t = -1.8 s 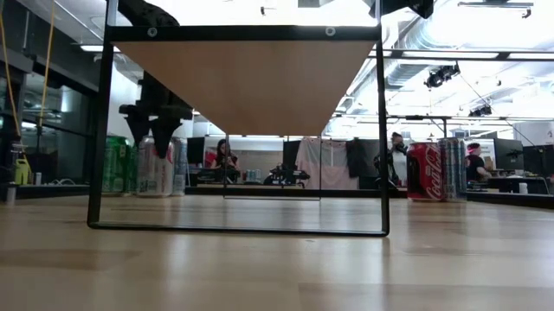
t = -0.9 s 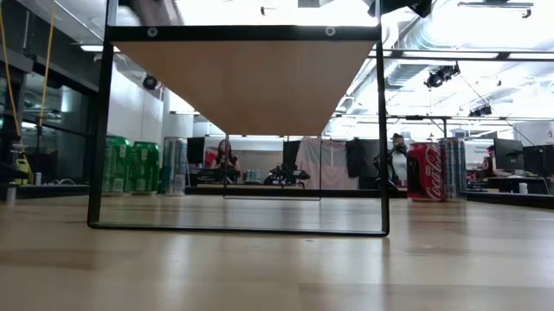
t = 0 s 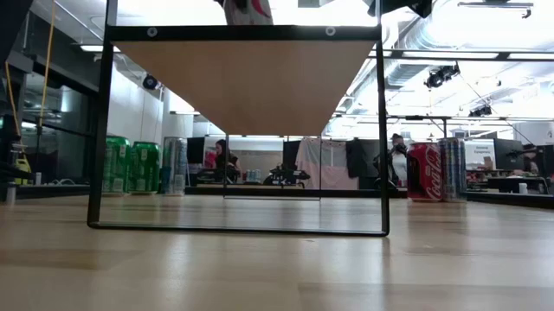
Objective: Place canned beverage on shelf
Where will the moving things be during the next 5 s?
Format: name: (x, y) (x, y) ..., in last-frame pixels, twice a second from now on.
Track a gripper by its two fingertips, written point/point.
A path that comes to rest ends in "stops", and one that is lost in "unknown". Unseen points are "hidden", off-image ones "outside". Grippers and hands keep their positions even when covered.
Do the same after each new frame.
silver Diet Coke can: (248, 9) (247, 14) (235, 37) stops
left gripper: (244, 12)/(224, 9) (241, 10)/(222, 6) (227, 31)/(221, 24) (227, 33)/(221, 26) (225, 35)/(220, 28) (225, 35)/(220, 28) outside outside (184, 12)/(169, 0) (197, 14)/(181, 8) (213, 17)/(195, 17)

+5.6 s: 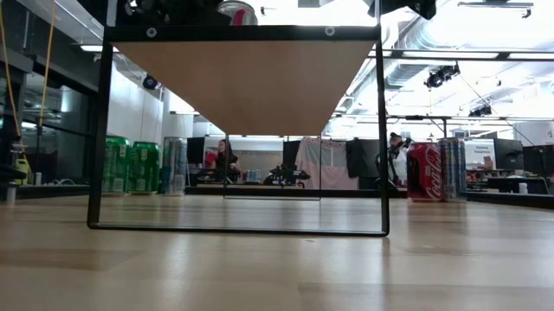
silver Diet Coke can: (234, 41) (238, 34) (242, 32) (237, 40) (239, 43) stops
left gripper: (232, 20)/(213, 29) (245, 13)/(224, 22) (266, 18)/(236, 23) (262, 27)/(227, 31) (260, 29)/(226, 34) (258, 31)/(225, 37) (252, 18)/(222, 27) (225, 3)/(215, 24) (226, 4)/(217, 26) (236, 11)/(219, 28) (246, 18)/(222, 29)

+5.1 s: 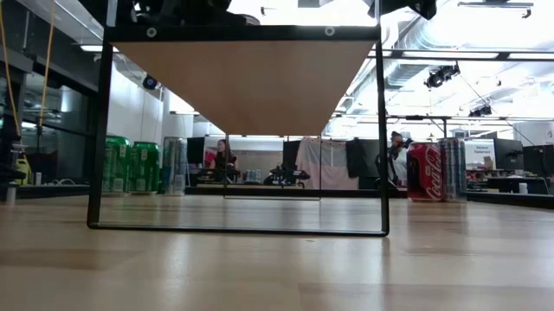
silver Diet Coke can: (241, 46) (245, 32) (248, 25) (251, 43) (257, 48) (259, 49) (259, 49) (259, 49) (259, 49) (259, 49) hidden
left gripper: (248, 20)/(222, 29) (266, 12)/(234, 20) (278, 11)/(240, 17) (273, 29)/(237, 34) (278, 32)/(241, 36) (281, 32)/(239, 36) (279, 7)/(243, 22) (249, 0)/(217, 4) outside outside outside
right gripper: (368, 15)/(362, 0) (368, 15)/(362, 0) (368, 15)/(362, 0) (369, 16)/(362, 0) (369, 16)/(362, 0) (369, 16)/(362, 0) (369, 16)/(362, 0) (369, 16)/(362, 0) (299, 13)/(294, 2) (233, 15)/(231, 9) (254, 36)/(250, 30)

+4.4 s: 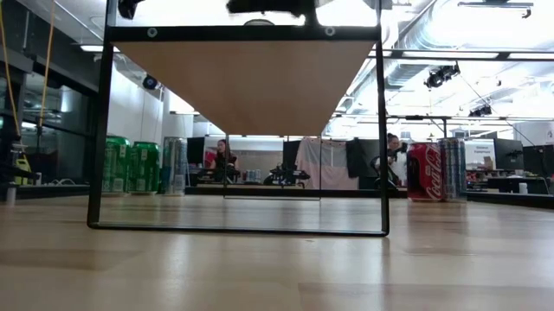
right gripper: (229, 11)/(227, 4) (250, 32)/(246, 25) (270, 52)/(265, 47) (276, 65)/(271, 60) (280, 68)/(275, 64) (296, 56)/(291, 52) (348, 17)/(345, 13) (370, 9)/(364, 2) outside outside (377, 8)/(364, 0)

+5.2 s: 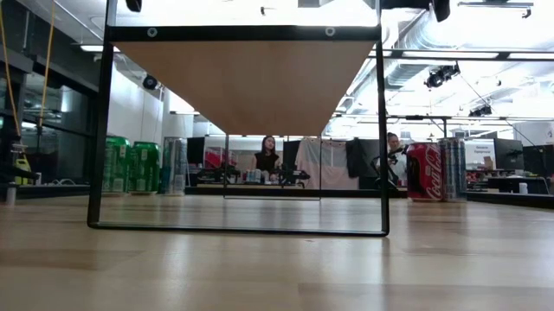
silver and red can: hidden hidden hidden hidden hidden hidden hidden hidden (381, 73) (409, 52) (495, 55)
right gripper: (377, 8)/(364, 0) (377, 34)/(360, 10) (385, 44)/(360, 24) (422, 87)/(385, 86) (433, 121)/(396, 122) (444, 154)/(406, 157) (440, 155)/(409, 159) (424, 125)/(397, 124) (398, 64)/(371, 56) (422, 39)/(396, 30) (505, 36)/(480, 22)

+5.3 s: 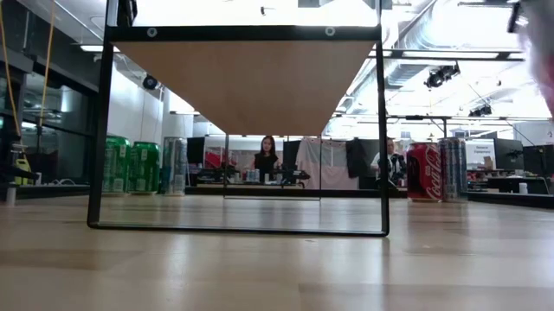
right gripper: (552, 35)/(530, 17) (552, 81)/(540, 69) (552, 128)/(550, 122) (552, 149)/(552, 145) (552, 141)/(548, 135) outside outside outside outside outside outside

